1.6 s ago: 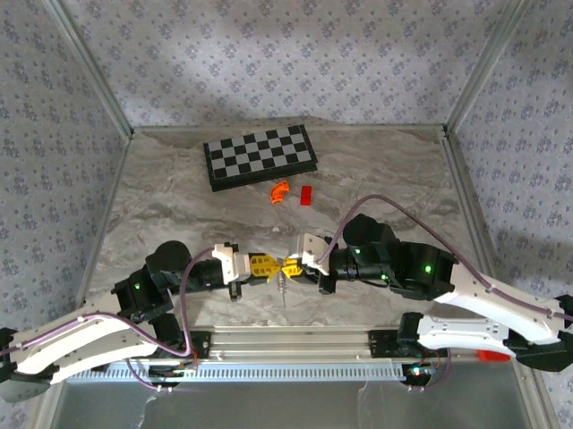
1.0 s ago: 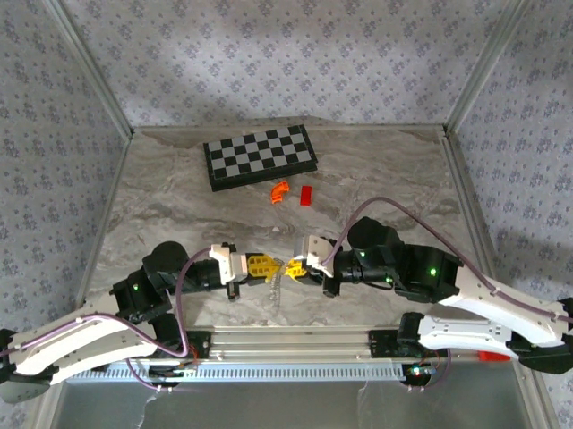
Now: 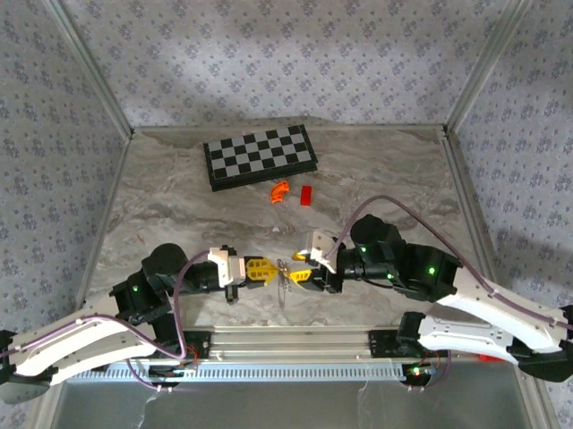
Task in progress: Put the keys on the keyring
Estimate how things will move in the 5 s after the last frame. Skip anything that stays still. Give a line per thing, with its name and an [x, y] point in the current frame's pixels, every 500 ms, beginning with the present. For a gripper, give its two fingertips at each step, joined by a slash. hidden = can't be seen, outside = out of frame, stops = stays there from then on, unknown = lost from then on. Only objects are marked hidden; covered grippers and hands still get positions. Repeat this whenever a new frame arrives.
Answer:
robot's right gripper: [291, 274]/[294, 259] [292, 279]/[293, 262] [287, 278]/[287, 269] [285, 275]/[285, 274] [284, 269]/[284, 268] [285, 276]/[286, 265] [288, 278]/[289, 263] [285, 276]/[286, 265] [285, 271]/[285, 270] stops

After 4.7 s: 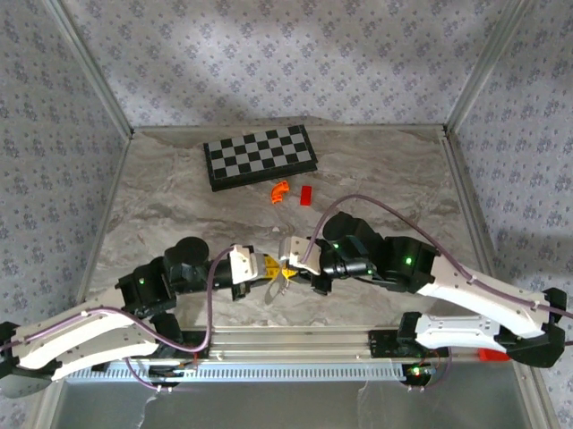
metal keyring plate with rings: [276, 285] [283, 284] [280, 289] [275, 289] [276, 293] [272, 300] [275, 290] [284, 286] [289, 286] [284, 287] [284, 272]
robot's left gripper: [278, 265]/[279, 267] [277, 267]/[277, 267] [277, 268]/[277, 268] [276, 267]/[276, 267] [279, 269]/[279, 269] [280, 271]/[280, 271] [279, 270]/[279, 270] [281, 270]/[281, 270] [280, 271]/[280, 271] [280, 269]/[280, 269] [271, 251]/[280, 284]
robot's right gripper: [284, 272]/[284, 271] [286, 275]/[287, 267] [285, 272]/[285, 264] [283, 270]/[283, 270] [281, 277]/[281, 276] [282, 280]/[282, 279] [287, 276]/[287, 275] [290, 273]/[290, 272] [294, 271]/[294, 270] [296, 264]/[296, 264] [290, 253]/[290, 253]

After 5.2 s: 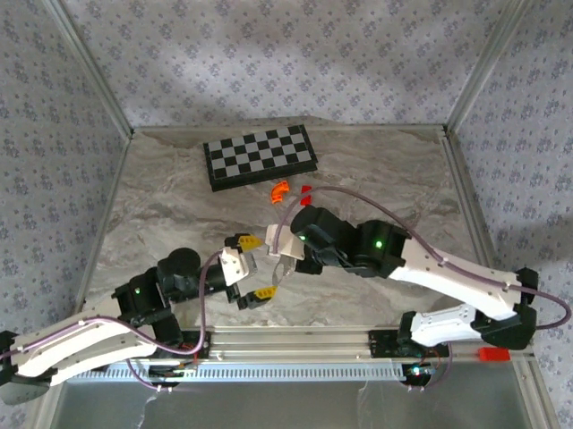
metal keyring plate with rings: [284, 266] [280, 249] [286, 225] [283, 219] [283, 211] [284, 224] [289, 231] [293, 240] [293, 250] stops
robot's left gripper: [262, 245]/[276, 284] [243, 240]/[264, 273] [238, 240]/[260, 272] stops
robot's right gripper: [289, 245]/[289, 245] [289, 237]/[289, 237] [287, 214]/[287, 214] [290, 198]/[290, 198] [291, 195]/[291, 195] [298, 215]/[298, 215] [302, 236]/[302, 235] [305, 257]/[305, 257] [308, 273]/[308, 272] [311, 283]/[311, 283] [310, 286]/[312, 285]

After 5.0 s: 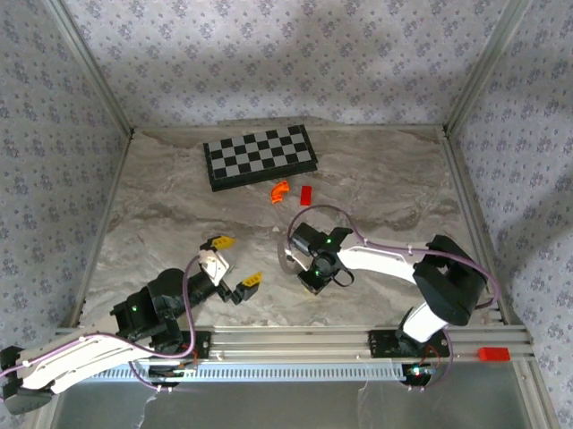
robot's left gripper: [236, 242]/[260, 271] [224, 237]/[252, 261] [164, 230]/[203, 236] [158, 235]/[195, 239] [146, 238]/[180, 235] [147, 231]/[181, 226] [146, 220]/[178, 213] [149, 213]/[181, 207] [155, 211]/[185, 205] stops
robot's right gripper: [310, 287]/[312, 285] [304, 277]/[313, 268] [316, 250]/[344, 228] [357, 220]/[393, 213] [383, 233]/[418, 232] [385, 229]/[419, 230] [382, 210]/[415, 212] [387, 207]/[419, 209] [391, 202]/[423, 207] stops

